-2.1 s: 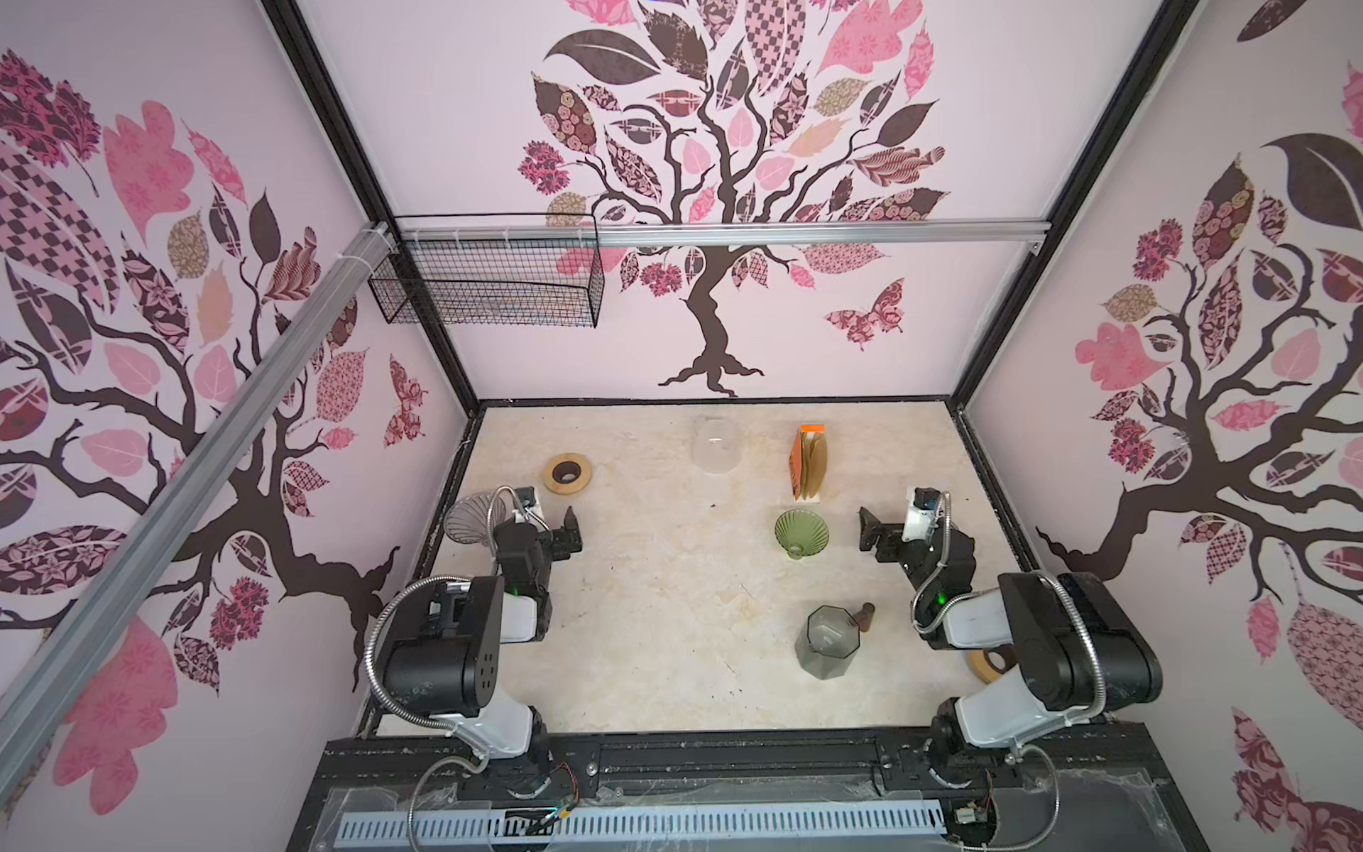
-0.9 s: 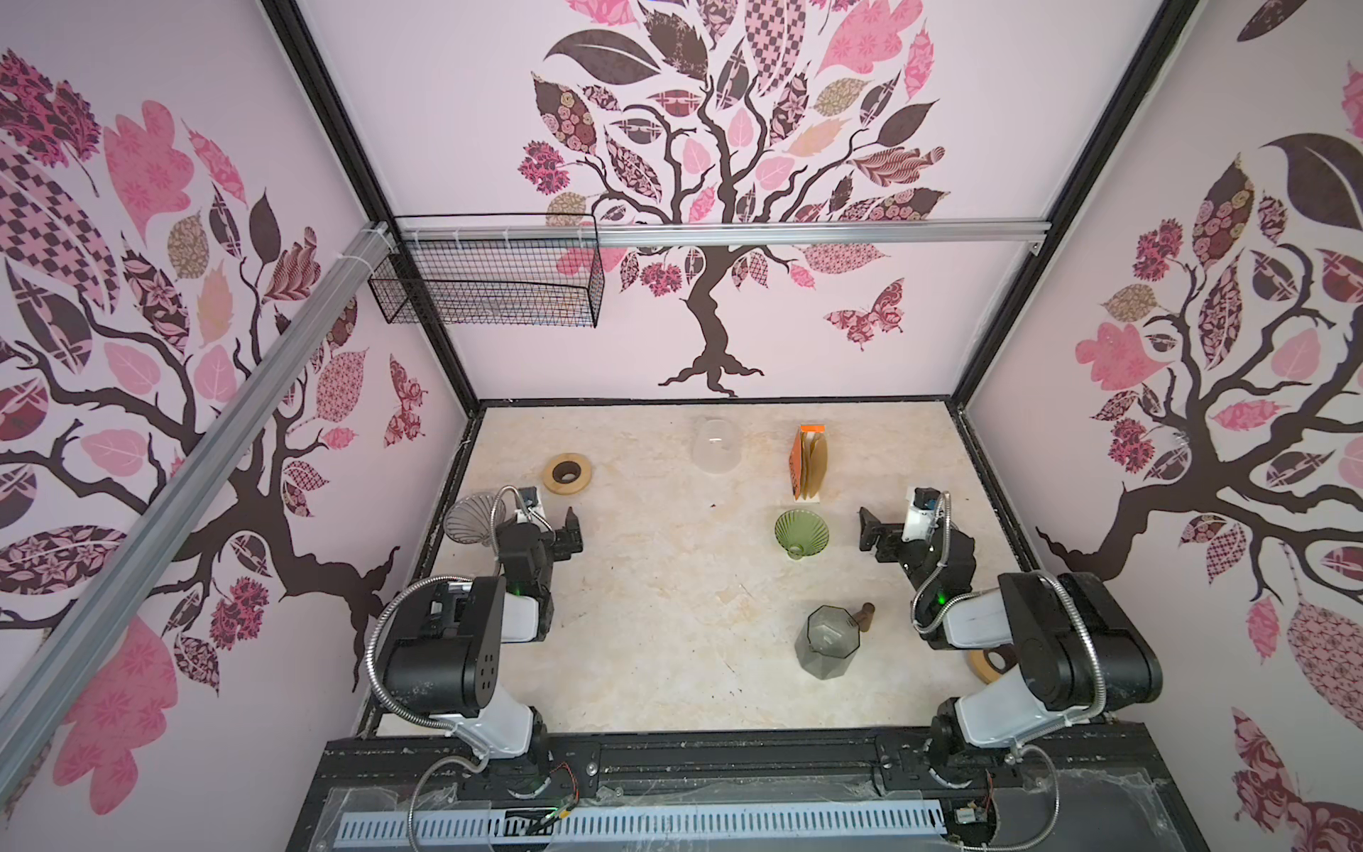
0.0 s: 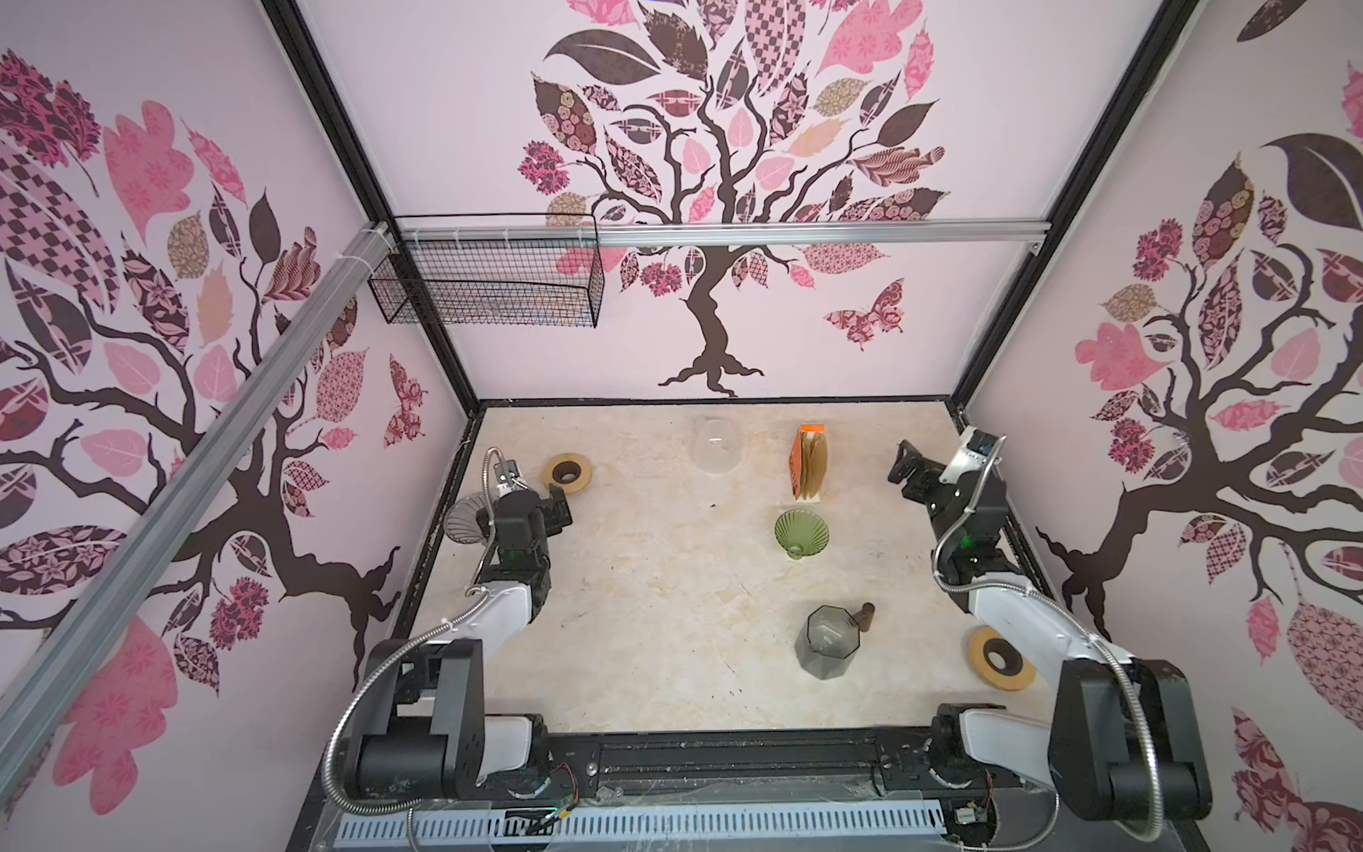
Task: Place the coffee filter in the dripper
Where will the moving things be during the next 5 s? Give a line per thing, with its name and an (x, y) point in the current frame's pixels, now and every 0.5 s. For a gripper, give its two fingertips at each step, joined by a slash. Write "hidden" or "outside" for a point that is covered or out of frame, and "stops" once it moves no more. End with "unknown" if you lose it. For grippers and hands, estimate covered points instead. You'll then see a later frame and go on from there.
clear glass server: (716, 443) (716, 443) (716, 443) (716, 443) (716, 443) (716, 443) hidden hidden hidden hidden (706, 478)
robot's left gripper: (498, 503)/(550, 487) (474, 524)/(514, 484) (523, 533)/(554, 490) (608, 515)/(652, 490) (657, 457)/(704, 456) (688, 439)/(733, 442) (693, 423)/(737, 425) (691, 424)/(734, 425) (692, 430)/(732, 430) (691, 433)/(728, 434) (674, 464)/(712, 467)
robot's right gripper: (902, 444)/(951, 461) (930, 414)/(965, 455) (886, 512)/(925, 551) (865, 540)/(908, 573) (856, 524)/(903, 552) (845, 532)/(896, 555) (841, 534)/(893, 554) (841, 534)/(893, 553) (841, 533)/(894, 553) (841, 530)/(893, 549) (838, 522)/(889, 541)

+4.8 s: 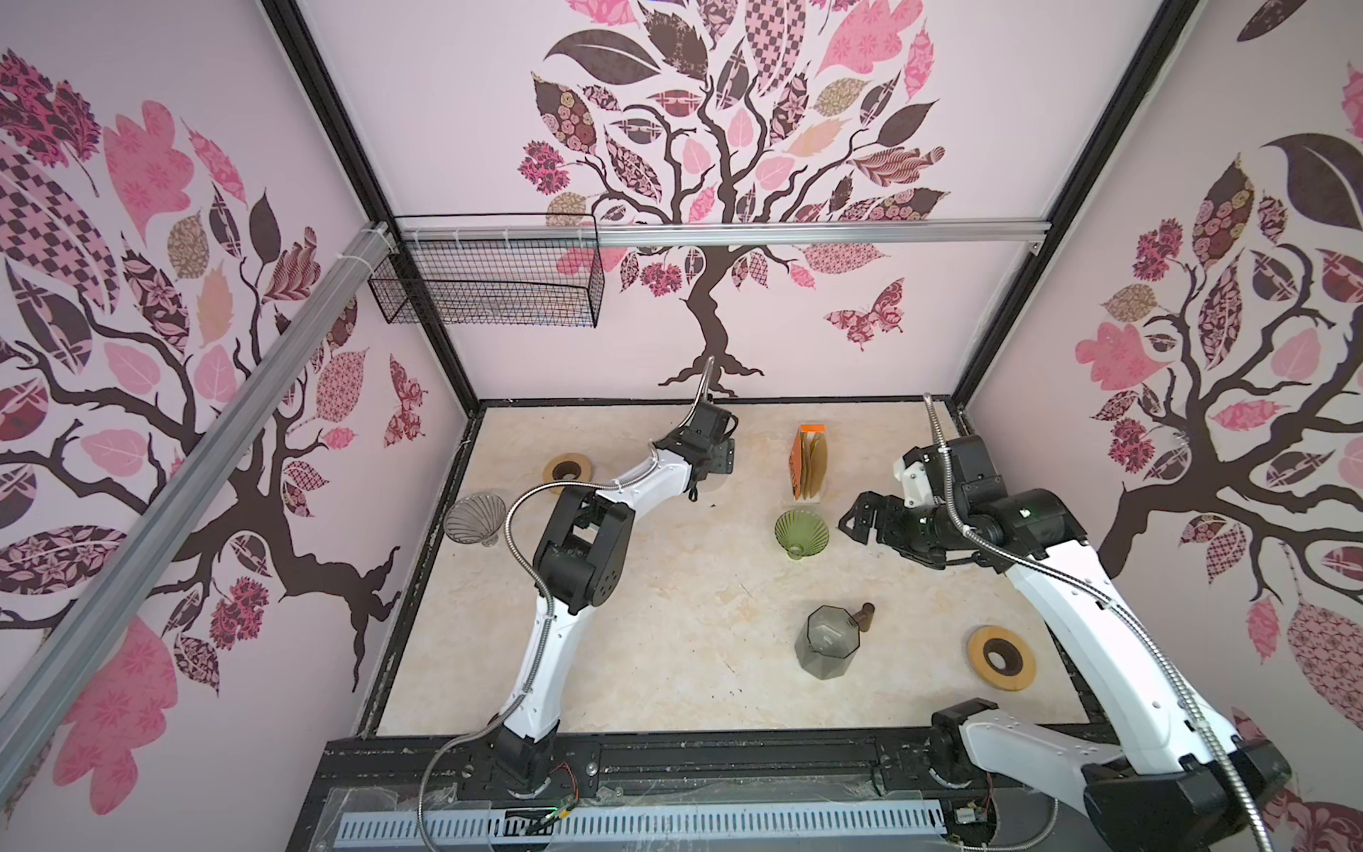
clear glass server: (711, 464) (699, 494) (687, 523) (681, 537) stops
robot's left gripper: (684, 446)/(721, 448) (663, 490)/(702, 493) (664, 519)/(704, 523) (657, 523)/(705, 524) (647, 492)/(700, 491) (575, 482)/(610, 444) (579, 509)/(588, 470) (583, 508)/(583, 479) (580, 496)/(577, 473) (567, 493)/(564, 477) (564, 476)/(562, 468)

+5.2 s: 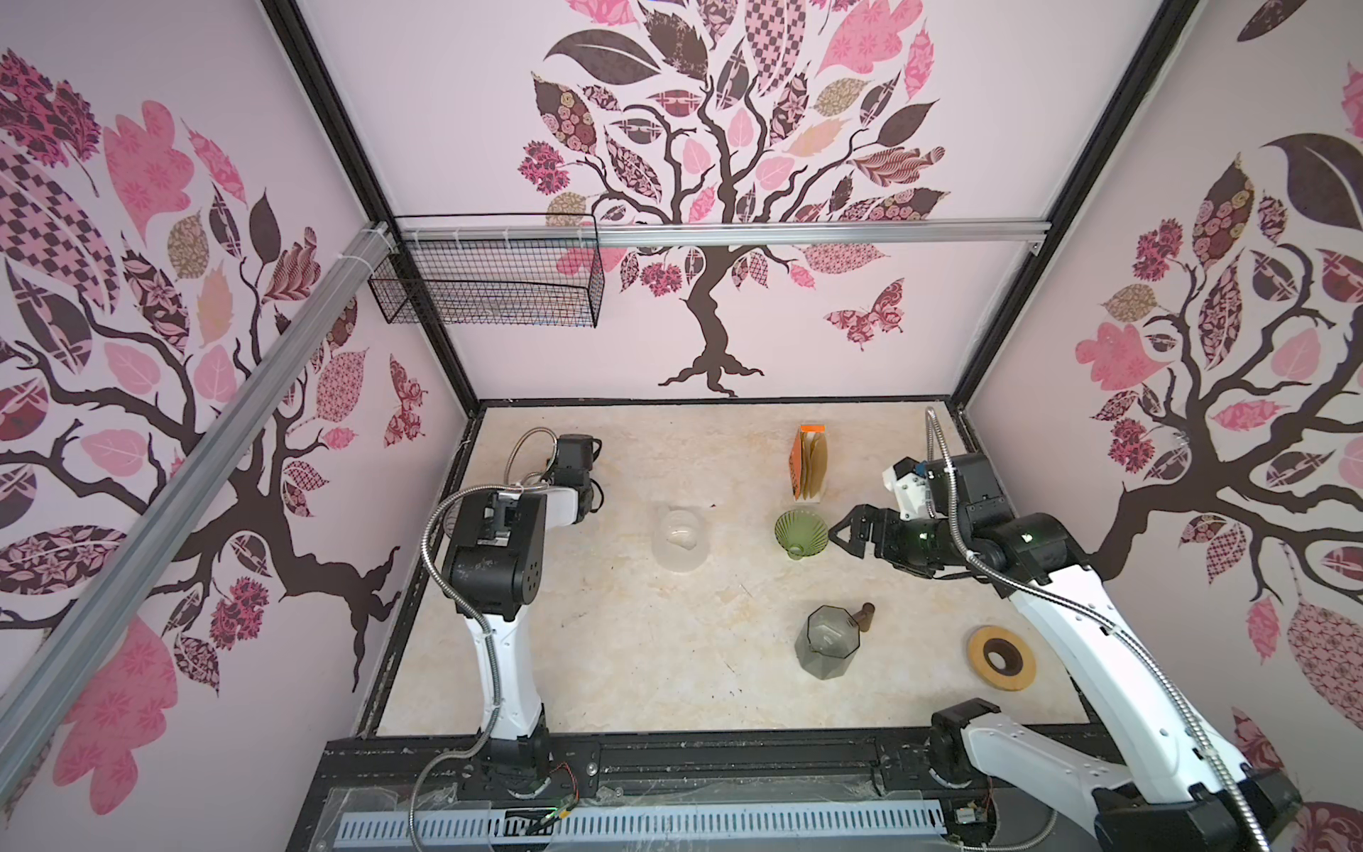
wooden ring holder: (566, 471) (565, 469) (575, 455) (594, 441) (620, 442) (651, 463) (680, 494) (685, 514) stops
robot's left gripper: (563, 473)/(561, 466) (561, 468)/(560, 462) (569, 456)/(568, 450) (585, 448)/(585, 442) (609, 445)/(610, 440) (633, 464)/(635, 459) (671, 496)/(673, 492) (675, 519)/(677, 515) stops

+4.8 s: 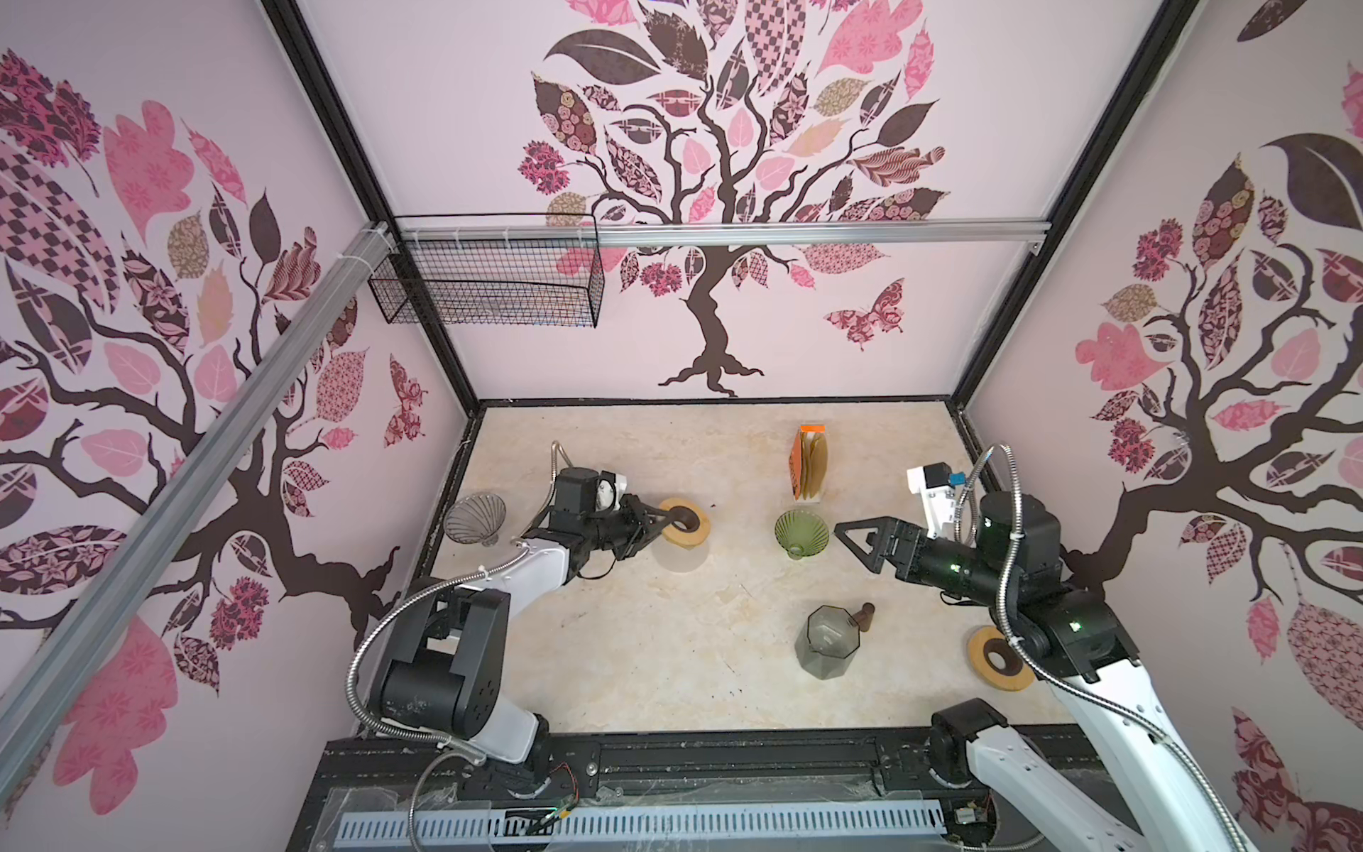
robot's left gripper: (669, 523)/(672, 519) (668, 525)/(671, 520) (662, 532)/(668, 523) (658, 539)/(667, 527) (650, 547)/(664, 529) (643, 547)/(664, 524) (651, 538)/(674, 514) (654, 536)/(676, 512) (657, 532)/(678, 508) (649, 538)/(673, 514) (618, 501)/(656, 470)

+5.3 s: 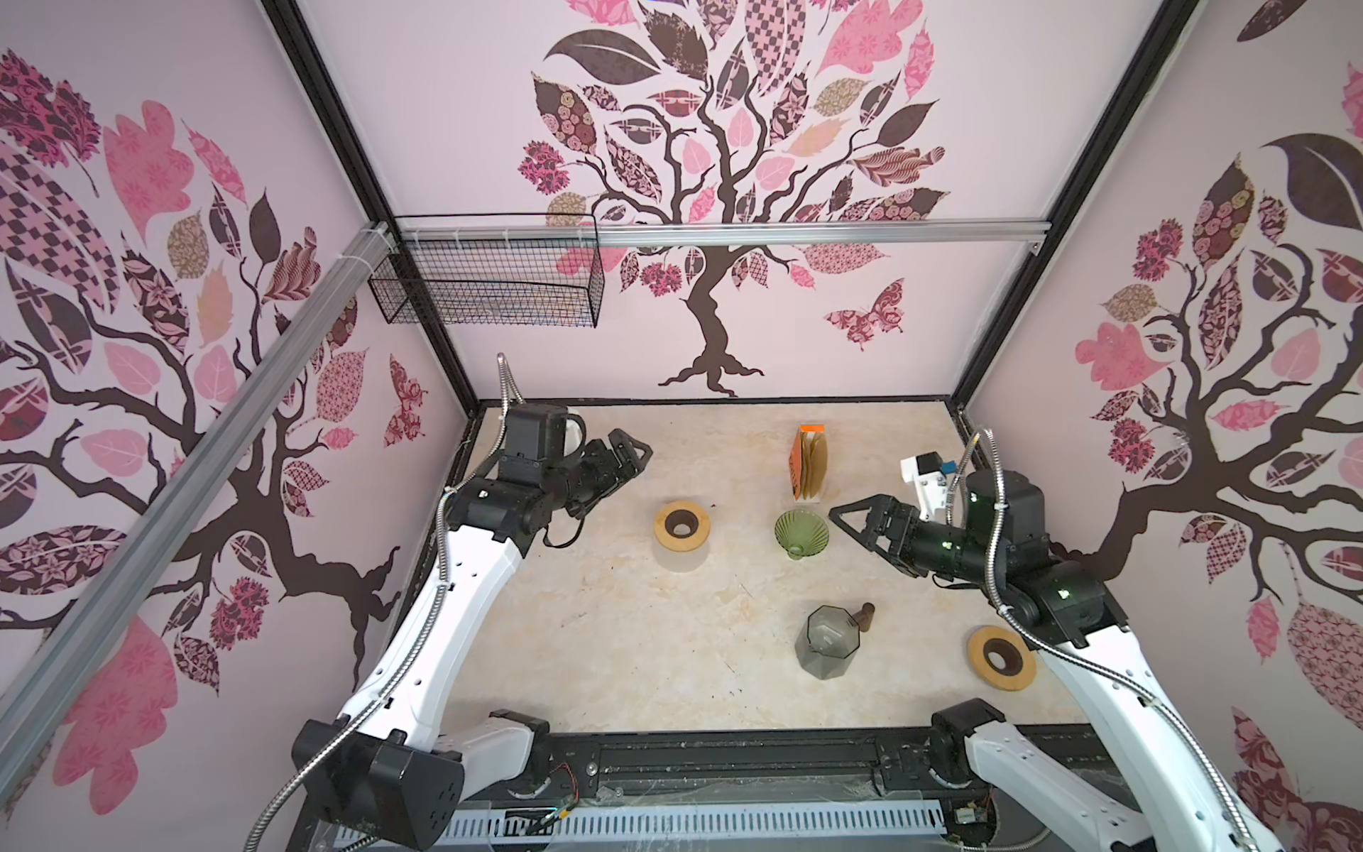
green glass dripper: (801, 532) (801, 532) (801, 532) (801, 532) (801, 532) (801, 532) (795, 519) (789, 503) (757, 478) (709, 447) (686, 481)
robot's left gripper: (610, 484)/(651, 452) (601, 496)/(648, 476) (605, 554)/(652, 545) (630, 546)/(669, 531) (628, 544)/(668, 529) (631, 537)/(670, 521) (632, 530)/(671, 511) (627, 529)/(668, 508) (622, 521)/(665, 501) (595, 511)/(637, 487) (594, 512)/(636, 488)
robot's right gripper: (830, 514)/(859, 535) (823, 488)/(855, 522) (820, 490)/(864, 519) (817, 514)/(857, 532) (816, 536)/(838, 543) (817, 536)/(829, 540) (819, 539)/(824, 541) (813, 534)/(816, 535) (789, 460)/(792, 461) (729, 455)/(732, 456) (704, 489)/(706, 490)

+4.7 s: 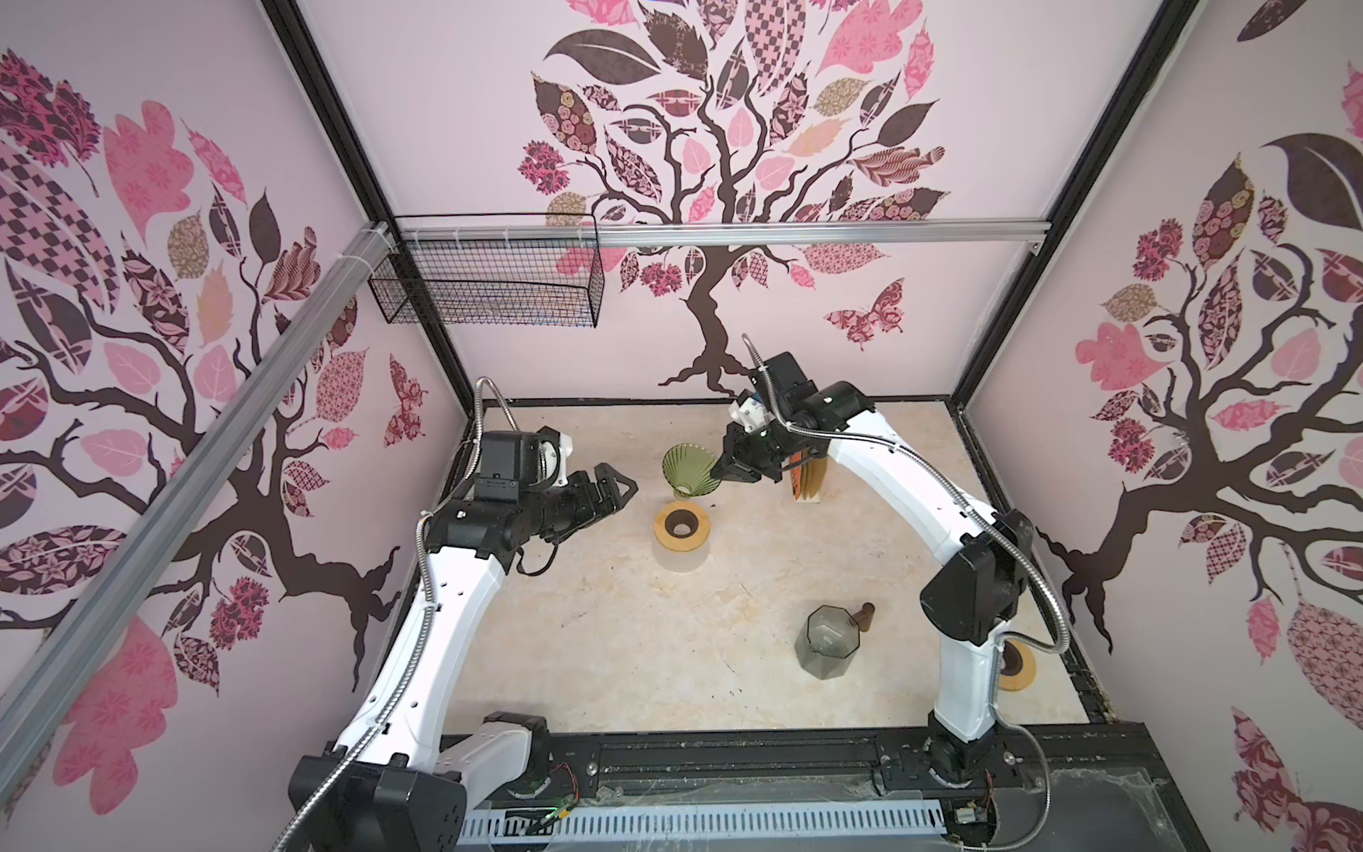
green glass dripper: (690, 471) (684, 488) (684, 500) stops
robot's left gripper: (593, 512)/(635, 488) (598, 511)/(638, 487) (605, 510)/(644, 486) (613, 508)/(646, 486) (627, 512)/(651, 495) (645, 521)/(662, 510) (652, 513)/(660, 507) stops
robot's right gripper: (714, 473)/(716, 475) (704, 490)/(706, 491) (705, 501)/(707, 502) stops

